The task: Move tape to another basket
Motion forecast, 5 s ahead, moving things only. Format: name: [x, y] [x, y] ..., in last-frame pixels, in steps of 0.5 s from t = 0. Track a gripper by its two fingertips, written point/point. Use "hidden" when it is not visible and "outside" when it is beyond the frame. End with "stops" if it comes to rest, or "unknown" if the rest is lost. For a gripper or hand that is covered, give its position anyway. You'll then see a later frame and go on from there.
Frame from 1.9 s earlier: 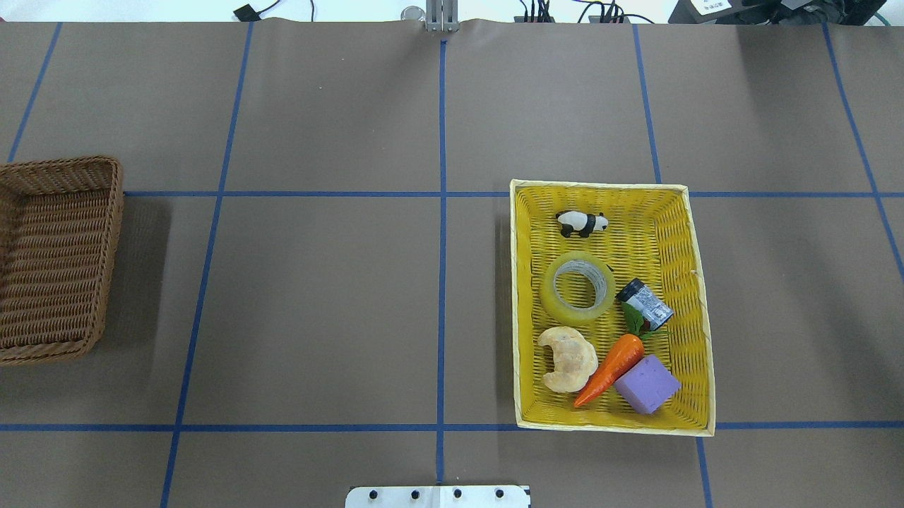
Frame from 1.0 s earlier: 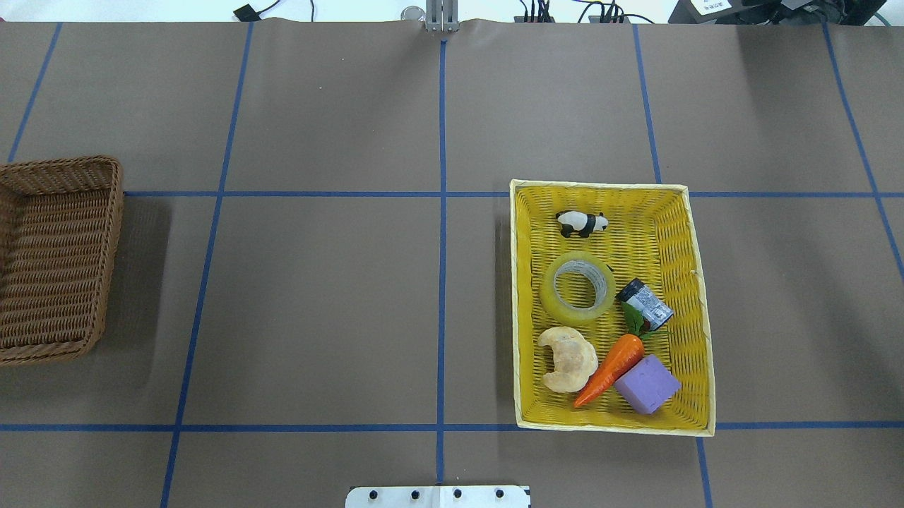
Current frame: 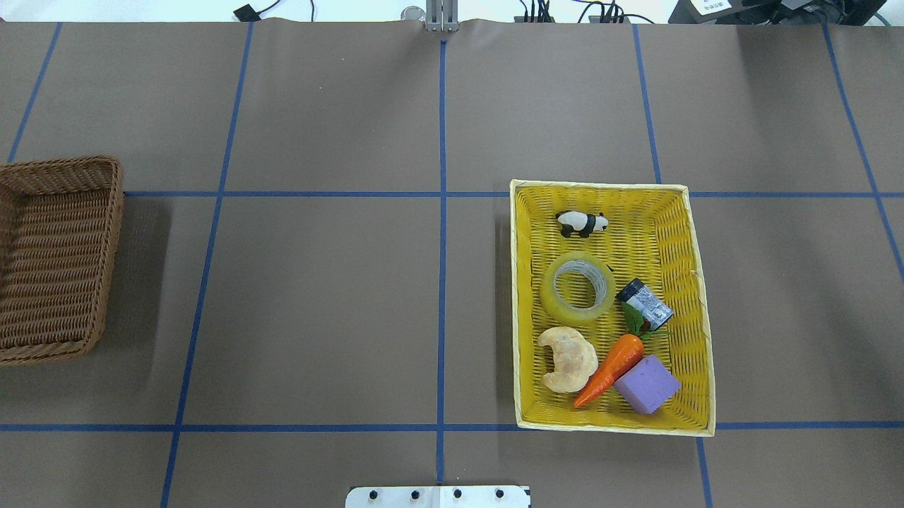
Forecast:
yellow tape roll: [578, 288] [578, 288] [578, 288] [578, 288] [578, 288] [578, 288] [578, 288] [578, 288] [579, 268] [576, 235] [538, 231]
robot's right gripper: outside outside [869, 194]/outside [749, 190]/[785, 165] [640, 223]/[679, 199] [589, 262]/[628, 234] [580, 290]/[615, 262] [583, 290]/[610, 269] [596, 268]/[605, 262] [590, 223]/[601, 220] [553, 223]/[563, 221]

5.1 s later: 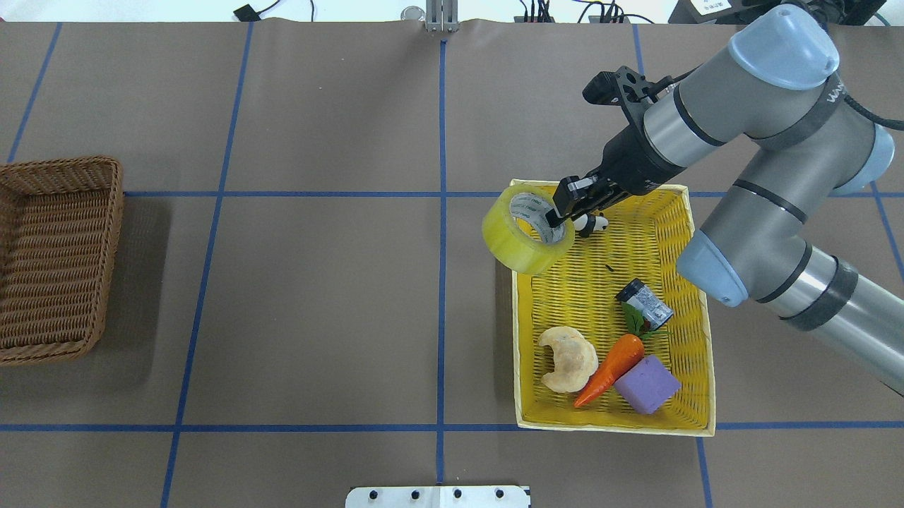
yellow tape roll: [528, 230] [498, 210] [435, 207] [385, 203] [368, 208] [363, 201] [357, 198] [346, 204] [335, 205] [335, 207] [329, 217]
robot's left gripper: outside [8, 154]/[55, 137] [77, 133]/[124, 104] [145, 137]/[188, 107] [207, 134]/[241, 93] [246, 147]/[265, 92] [268, 164]/[270, 99] [304, 196]/[298, 129] [327, 215]/[319, 150] [332, 212]/[325, 156] [337, 197]/[335, 175]
robot's right gripper: [548, 223]/[558, 221] [521, 208]/[532, 209] [460, 212]/[470, 216] [409, 216]/[417, 223] [390, 224]/[397, 232] [384, 216]/[390, 224] [378, 219]/[383, 228] [364, 225]/[367, 236] [351, 224]/[355, 235] [351, 226]/[354, 237] [353, 222]/[358, 242]

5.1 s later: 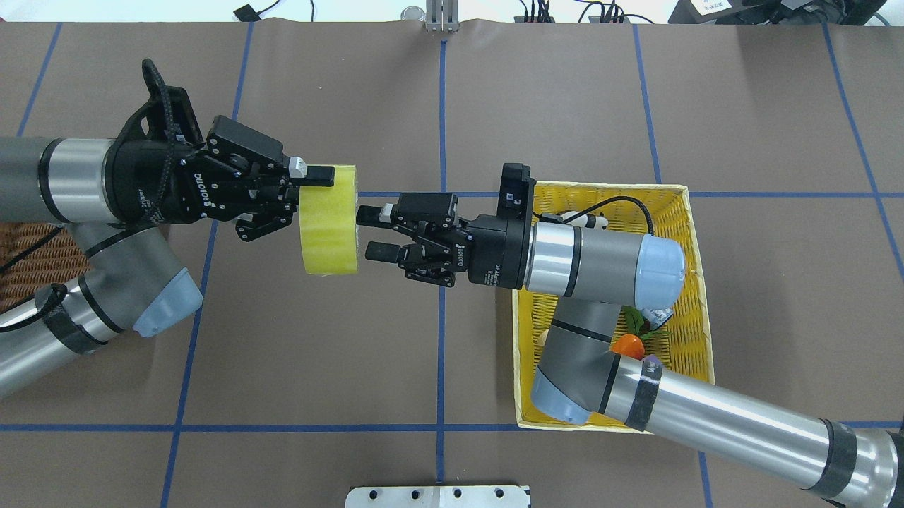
yellow tape roll: [328, 220] [315, 216] [243, 194] [129, 173] [59, 178] [6, 193] [2, 205] [19, 235] [34, 260] [38, 264] [44, 265]
robot's left gripper: [337, 194]/[335, 179] [326, 194]/[324, 178] [246, 158]/[242, 143] [130, 151]/[126, 140] [66, 168]/[69, 163] [18, 188]/[25, 185] [9, 206]/[19, 204] [20, 240]/[33, 239] [60, 263]/[73, 262] [62, 265]/[76, 265] [46, 264]/[85, 264]
robot's right gripper: [355, 217]/[363, 248] [398, 216]/[403, 260] [440, 193]/[445, 228] [463, 185]/[483, 200] [515, 174]/[546, 179] [571, 171]/[611, 167] [636, 153]/[680, 143] [694, 136]/[740, 126] [723, 148]/[770, 140] [727, 154]/[774, 147] [724, 155]/[770, 149]

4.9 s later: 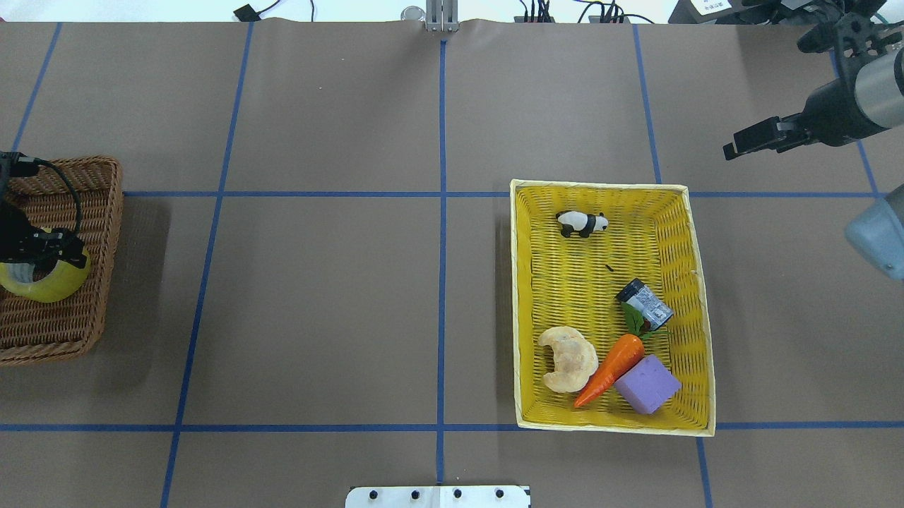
robot's left gripper: [51, 265]/[82, 265] [31, 245]/[75, 243] outside/[42, 208] outside outside outside outside outside outside outside outside
robot's right gripper: [724, 155]/[771, 149] [726, 153]/[772, 147] [772, 136]/[821, 129] [888, 151]/outside outside outside outside outside outside outside outside

